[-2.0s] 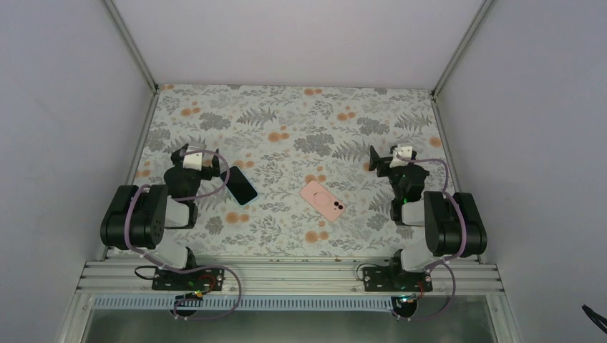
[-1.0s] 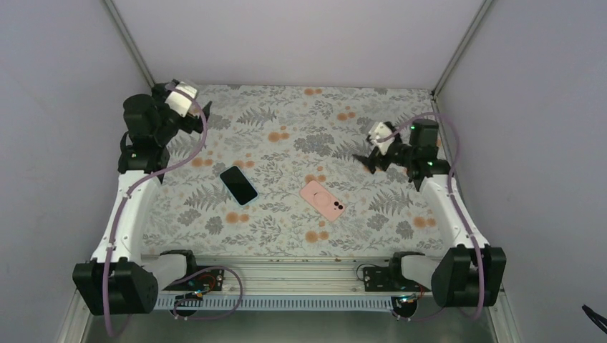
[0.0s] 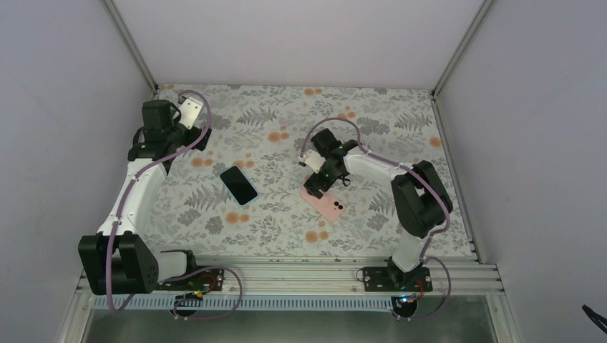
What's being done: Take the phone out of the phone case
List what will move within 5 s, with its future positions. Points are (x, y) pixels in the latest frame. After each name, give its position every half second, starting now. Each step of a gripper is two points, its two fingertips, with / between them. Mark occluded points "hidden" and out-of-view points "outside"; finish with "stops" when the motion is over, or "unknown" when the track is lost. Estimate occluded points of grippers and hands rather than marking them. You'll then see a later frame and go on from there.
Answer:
pink phone case: (322, 200) (322, 200) (324, 199) (321, 195) (319, 195) (319, 195) (319, 196) (319, 196) (321, 174) (323, 108) (325, 104)
black phone: (322, 200) (322, 200) (324, 199) (321, 195) (319, 195) (319, 195) (319, 196) (319, 196) (321, 174) (323, 108) (325, 104)
robot's left gripper: (179, 114)/(209, 128) (178, 116)/(208, 129) (177, 117)/(207, 130) (175, 116)/(206, 129) (174, 121)/(204, 134) (175, 122)/(205, 135) (176, 124)/(205, 136) (177, 125)/(206, 137) (183, 125)/(211, 139) (226, 100)/(252, 123) (298, 120)/(319, 146)
robot's right gripper: (309, 193)/(325, 174) (306, 202)/(321, 182) (307, 201)/(318, 185) (283, 174)/(292, 161) (284, 194)/(296, 176) (302, 201)/(317, 177) (304, 198)/(320, 177) (302, 200)/(318, 180) (303, 192)/(315, 177) (314, 94)/(329, 85) (322, 90)/(331, 84)

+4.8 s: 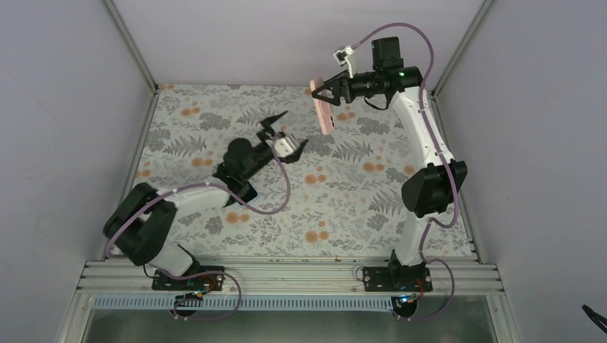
pink phone case: (322, 106) (333, 100) stops
black phone: (322, 106) (333, 100) stops
robot's left gripper: (286, 111)/(306, 139) (307, 116)/(336, 137) (316, 130)/(351, 140) (313, 126)/(349, 130) (312, 116)/(349, 121) (326, 113)/(359, 125) (316, 116)/(346, 126) (320, 112)/(342, 121) (326, 114)/(339, 119) (329, 114)/(333, 116) (330, 114)/(343, 119)
robot's right gripper: (315, 93)/(324, 87) (328, 86)/(337, 82) (329, 82)/(338, 77) (327, 82)/(336, 77) (322, 84)/(332, 78) stops

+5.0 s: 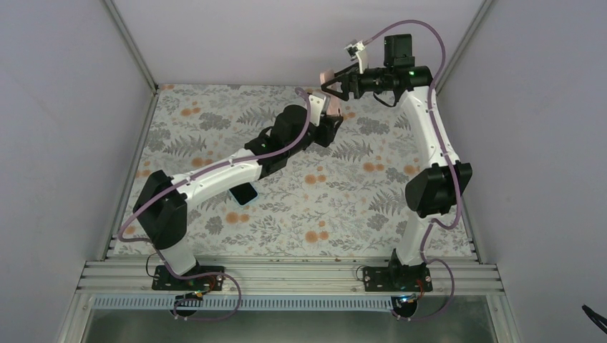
pink phone case: (331, 98) (330, 95) (333, 97) (322, 107) (313, 112) (311, 114) (313, 116) (317, 110) (327, 106) (318, 127) (313, 133)
black phone: (331, 98) (330, 95) (333, 97) (321, 106) (313, 112) (311, 114) (313, 116) (317, 110) (327, 106) (318, 127) (313, 134)
robot's left gripper: (330, 114)/(342, 119) (330, 113)/(334, 114) (329, 113)/(332, 114) (315, 115)/(317, 118) (289, 121)/(290, 123) (295, 113)/(295, 114) (298, 109)/(299, 110) (306, 118)/(313, 127) (299, 71)/(324, 102) (293, 90)/(297, 112) (290, 107)/(288, 129)
robot's right gripper: (323, 87)/(333, 79) (324, 86)/(334, 78) (323, 87)/(337, 76) (337, 95)/(350, 80) (335, 122)/(345, 107) (332, 123)/(339, 112) (333, 114)/(334, 112) (332, 111)/(332, 110) (341, 103)/(342, 102) (338, 120)/(339, 118) (331, 129)/(332, 127)

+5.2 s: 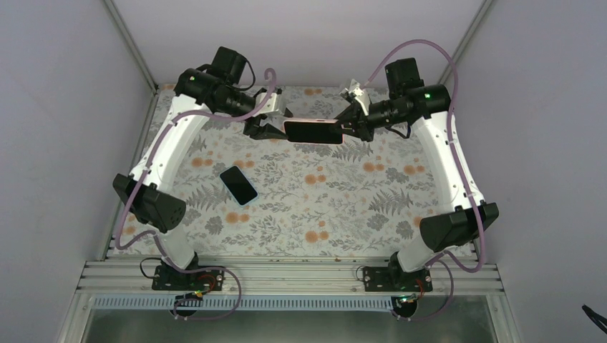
pink phone case: (313, 132) (307, 129) (305, 126) (304, 131) (300, 140) (297, 138) (295, 133) (293, 136) (291, 134) (284, 136) (279, 133)
black phone: (313, 133) (307, 130) (305, 127) (304, 132) (300, 142) (297, 140) (295, 135) (293, 138) (290, 136) (283, 138) (278, 135)
robot's left gripper: (291, 116)/(287, 137) (289, 118)/(286, 133) (286, 126)/(286, 129) (286, 128)/(285, 131) (282, 138)/(281, 141) (280, 137)/(279, 140) (277, 132)/(276, 135) (275, 132)/(275, 135) (275, 132)/(274, 135) (279, 129)/(278, 132) (285, 127)/(284, 131)
robot's right gripper: (331, 128)/(331, 126) (325, 126)/(326, 124) (322, 122)/(323, 120) (324, 145)/(329, 118) (326, 141)/(331, 118) (326, 138)/(330, 118) (325, 125)/(330, 110) (321, 134)/(327, 116) (318, 130)/(325, 114) (303, 143)/(309, 124) (295, 146)/(301, 126)

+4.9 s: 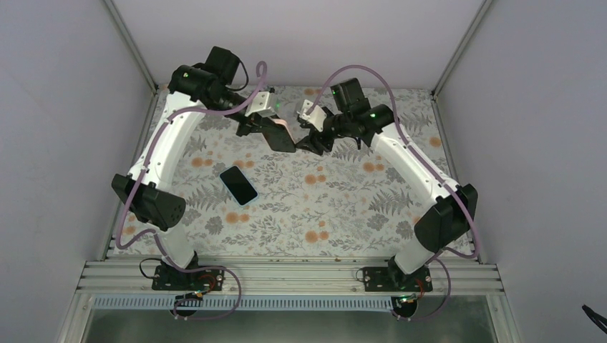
pink phone case: (279, 134) (278, 129) (272, 120) (269, 115) (269, 112) (266, 111) (262, 111) (274, 107) (315, 81) (322, 70) (322, 65)
black phone: (278, 135) (277, 130) (271, 121) (268, 117) (268, 114) (265, 113) (261, 113) (274, 109) (315, 82) (322, 70) (322, 65)
robot's left gripper: (285, 127)/(284, 131) (288, 123)/(288, 126) (282, 111)/(281, 114) (276, 103)/(275, 107) (274, 99)/(273, 103) (272, 98)/(271, 101) (270, 97)/(269, 100) (274, 80)/(265, 108) (240, 53)/(251, 98) (309, 95)/(319, 125) (309, 75)/(326, 101)
robot's right gripper: (295, 147)/(301, 127) (293, 141)/(302, 119) (288, 133)/(298, 110) (286, 130)/(297, 104) (280, 119)/(292, 94) (272, 120)/(277, 98) (268, 121)/(268, 120) (280, 123)/(280, 121) (329, 92)/(329, 91) (332, 75)/(332, 75) (331, 72)/(332, 72)

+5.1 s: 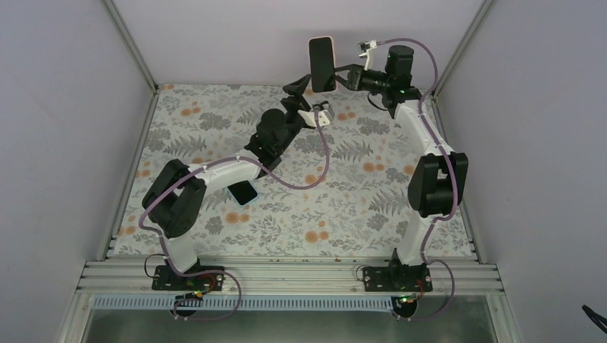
pink phone case: (322, 64) (322, 63) (322, 62) (322, 62) (322, 59) (322, 57) (326, 57) (338, 54) (348, 114) (361, 163) (370, 171)
black phone: (322, 64) (322, 63) (322, 62) (322, 62) (321, 59) (320, 57) (316, 61) (310, 66) (283, 123) (275, 179) (283, 194)
robot's left gripper: (310, 76)/(327, 102) (315, 67)/(333, 93) (318, 68)/(336, 94) (317, 66)/(336, 91) (314, 59)/(334, 83) (300, 55)/(322, 72) (311, 61)/(318, 65) (308, 65)/(310, 67) (266, 116)/(267, 118) (282, 180)/(281, 181) (299, 181)/(289, 200)
robot's right gripper: (331, 72)/(332, 72) (331, 70)/(332, 70) (331, 69)/(332, 69) (331, 69)/(332, 69) (331, 68)/(332, 68) (327, 68)/(328, 68) (325, 72)/(326, 71) (336, 68)/(337, 68) (357, 112)/(358, 112) (371, 175)/(372, 174) (377, 170)/(394, 167)

